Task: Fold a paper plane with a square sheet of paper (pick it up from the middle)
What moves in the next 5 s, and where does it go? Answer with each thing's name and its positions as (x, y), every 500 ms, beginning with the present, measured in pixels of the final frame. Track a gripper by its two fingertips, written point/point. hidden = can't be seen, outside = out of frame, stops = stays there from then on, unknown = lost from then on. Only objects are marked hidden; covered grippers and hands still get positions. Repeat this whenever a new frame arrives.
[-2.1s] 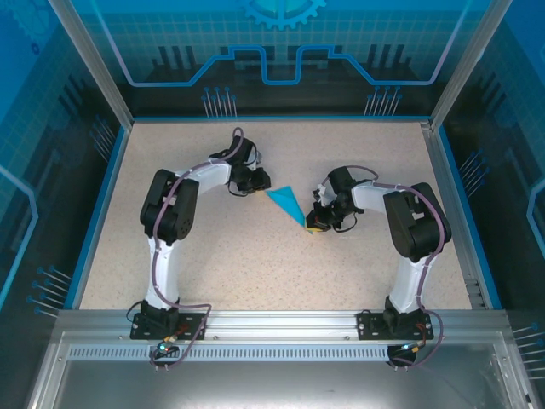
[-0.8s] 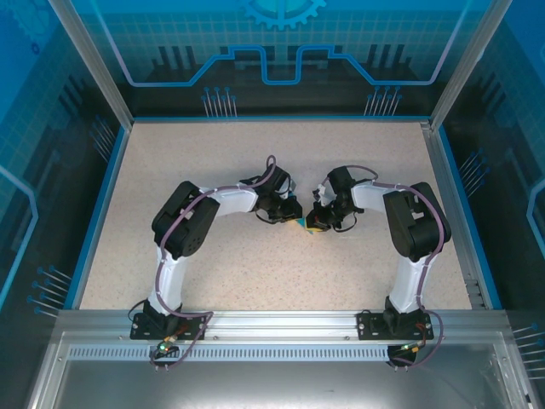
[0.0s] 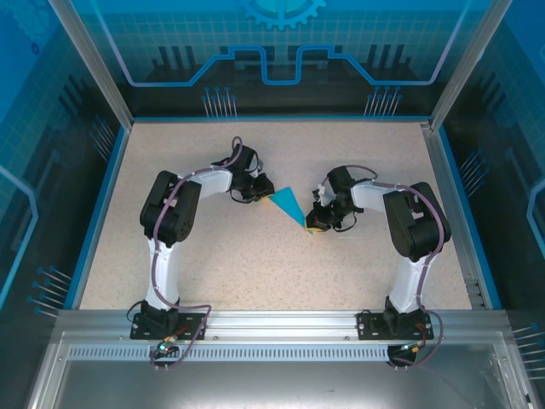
blue paper plane: (289, 204) (289, 204) (289, 204) (289, 204) (289, 204) (288, 203) (289, 197) (299, 188) (301, 200) (297, 203) (296, 204)
robot's left gripper: (269, 195)/(272, 194) (255, 175)/(259, 174) (283, 195)/(290, 192) (277, 207)/(293, 200) (286, 212)/(301, 207) (286, 216)/(291, 214) (287, 205)/(287, 205) (292, 193)/(292, 193) (294, 206)/(294, 206) (290, 209)/(290, 209) (288, 211)/(288, 211)
robot's right gripper: (308, 230)/(308, 230) (307, 229)/(307, 229) (307, 227)/(309, 228) (313, 200)/(329, 202) (327, 204)/(348, 206) (329, 204)/(350, 206) (328, 204)/(348, 207) (324, 194)/(340, 200) (308, 206)/(319, 210) (297, 209)/(307, 211) (297, 212)/(307, 213)

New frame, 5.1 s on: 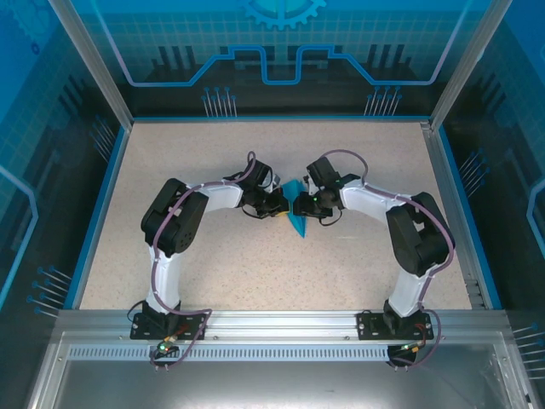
robot's left gripper: (288, 211)/(288, 211) (288, 211)/(288, 211) (286, 212)/(286, 212) (279, 206)/(283, 204) (278, 207)/(281, 204) (277, 207)/(281, 205) (277, 207)/(281, 205) (277, 208)/(281, 206) (269, 207)/(276, 202) (272, 208)/(279, 202) (277, 208)/(280, 206)
robot's right gripper: (296, 212)/(306, 214) (292, 215)/(302, 216) (291, 217)/(302, 217) (295, 218)/(302, 218) (293, 215)/(302, 215) (295, 212)/(303, 212) (295, 207)/(302, 207) (298, 204)/(300, 204) (297, 203)/(297, 203) (296, 215)/(296, 215) (292, 213)/(295, 213)

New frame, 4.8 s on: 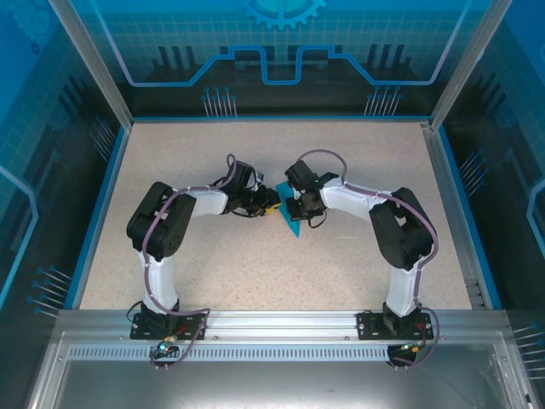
blue paper plane: (289, 205) (288, 205) (287, 204) (287, 204) (288, 204) (277, 176) stops
robot's left gripper: (277, 207)/(281, 204) (277, 209)/(278, 208) (277, 209)/(278, 208) (274, 211)/(278, 207) (251, 206)/(264, 197) (216, 213)/(239, 197) (211, 215)/(234, 199) (211, 216)/(234, 199) (191, 201)/(217, 187) (161, 199)/(189, 188) (167, 194)/(196, 189)
robot's right gripper: (294, 216)/(297, 216) (288, 210)/(292, 209) (288, 214)/(294, 214) (290, 216)/(292, 215) (291, 215)/(292, 214) (280, 185)/(280, 185) (278, 194)/(281, 193) (272, 189)/(282, 188) (297, 154)/(330, 155) (376, 190)/(407, 198) (369, 191)/(400, 195)

